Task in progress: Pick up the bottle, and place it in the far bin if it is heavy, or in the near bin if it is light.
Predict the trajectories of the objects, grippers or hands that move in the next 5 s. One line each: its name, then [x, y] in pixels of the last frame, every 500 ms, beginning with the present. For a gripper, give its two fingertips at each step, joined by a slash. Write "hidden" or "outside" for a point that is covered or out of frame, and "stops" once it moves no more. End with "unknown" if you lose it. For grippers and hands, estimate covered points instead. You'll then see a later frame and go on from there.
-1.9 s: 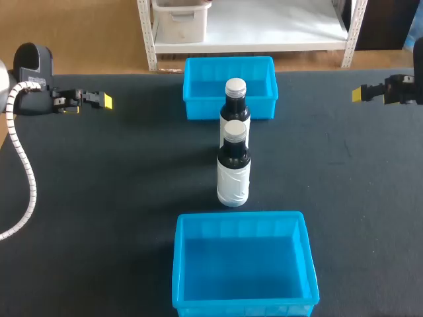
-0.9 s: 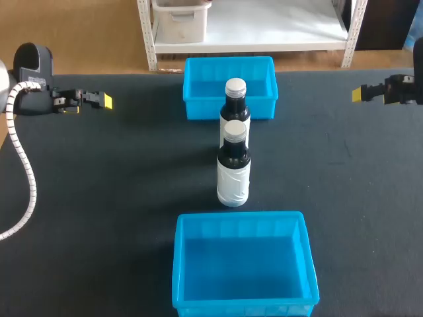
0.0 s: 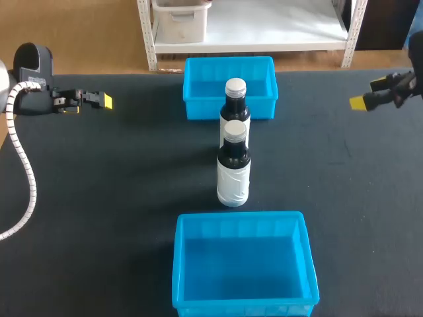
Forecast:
robot's right gripper: [352, 104]/[371, 89] [357, 106]/[365, 91] [360, 105]/[360, 93] [363, 108]/[360, 91] [359, 117]/[354, 95] [356, 118]/[349, 95] [355, 118]/[349, 94] [346, 123]/[343, 93] [335, 133]/[333, 99] [312, 135]/[308, 101] [292, 144]/[288, 109]

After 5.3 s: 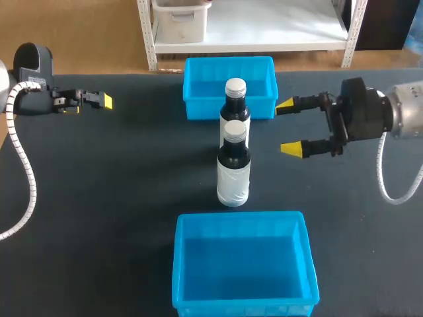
dark bottle with white label: [234, 166] [234, 166] [234, 166] [234, 166] [234, 166] [234, 166] [234, 167] [234, 168] [234, 169] [234, 165] [243, 156]
robot's right gripper: [281, 146]/[276, 111] [266, 151]/[260, 117] [256, 155]/[249, 121] [243, 161]/[236, 127] [234, 164]/[229, 130] [229, 166]/[227, 132] [225, 167]/[224, 133] [224, 167]/[225, 133] [224, 159]/[225, 142] [224, 156]/[224, 140] [228, 144]/[228, 128]

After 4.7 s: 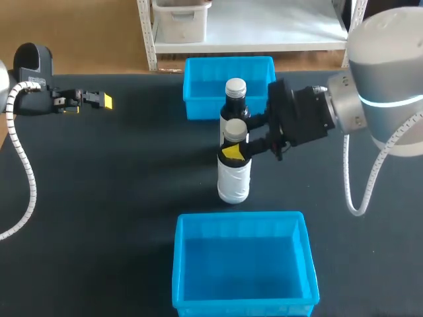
dark bottle with white label: [235, 163] [248, 151] [273, 128] [299, 105] [324, 81] [311, 57] [297, 48] [276, 40] [250, 39] [230, 42] [217, 49]
robot's right gripper: [224, 153]/[224, 137] [237, 140]/[237, 124] [271, 124]/[272, 109] [304, 101]/[305, 87] [317, 66]/[318, 53] [303, 42]/[304, 29] [289, 33]/[288, 21] [268, 26]/[267, 14] [241, 25]/[240, 14] [219, 29]/[218, 17] [206, 36]/[205, 24]

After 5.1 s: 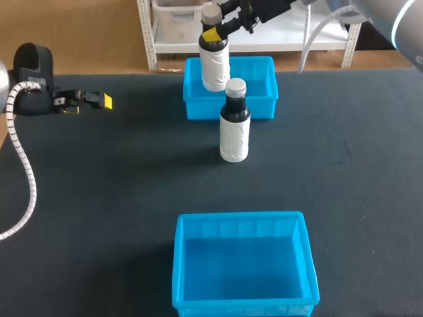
dark bottle with white label: [214, 50] [204, 55] [203, 61] [201, 65] [202, 69] [202, 70] [202, 72] [203, 74] stops
robot's right gripper: [203, 37]/[202, 25] [192, 43]/[191, 31] [191, 50]/[190, 37] [189, 53]/[188, 41] [190, 57]/[190, 45] [190, 59]/[190, 47] [191, 61]/[192, 49] [191, 63]/[192, 51] [191, 65]/[193, 55] [190, 66]/[192, 55] [190, 72]/[193, 49]

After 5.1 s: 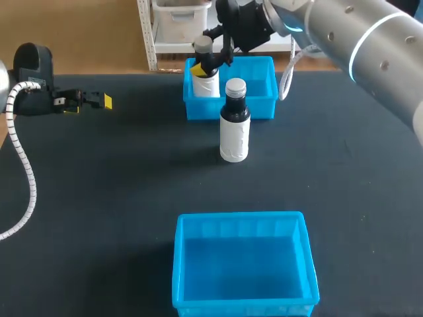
robot's right gripper: [191, 72]/[194, 48] [205, 70]/[206, 47] [231, 66]/[231, 45] [265, 63]/[261, 44] [293, 61]/[285, 43] [302, 72]/[290, 54] [300, 87]/[286, 68] [298, 97]/[286, 76] [295, 99]/[287, 76] [295, 100]/[287, 77] [283, 103]/[277, 79]

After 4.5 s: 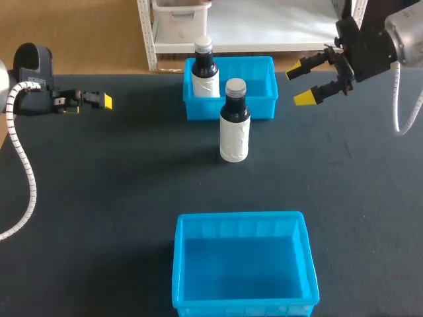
robot's right gripper: [295, 100]/[287, 77] [283, 103]/[277, 79] [272, 106]/[266, 81] [258, 111]/[252, 85] [247, 113]/[243, 87] [238, 118]/[236, 92] [232, 120]/[231, 93] [229, 121]/[227, 95] [228, 121]/[227, 95] [228, 114]/[228, 98] [227, 112]/[226, 100]

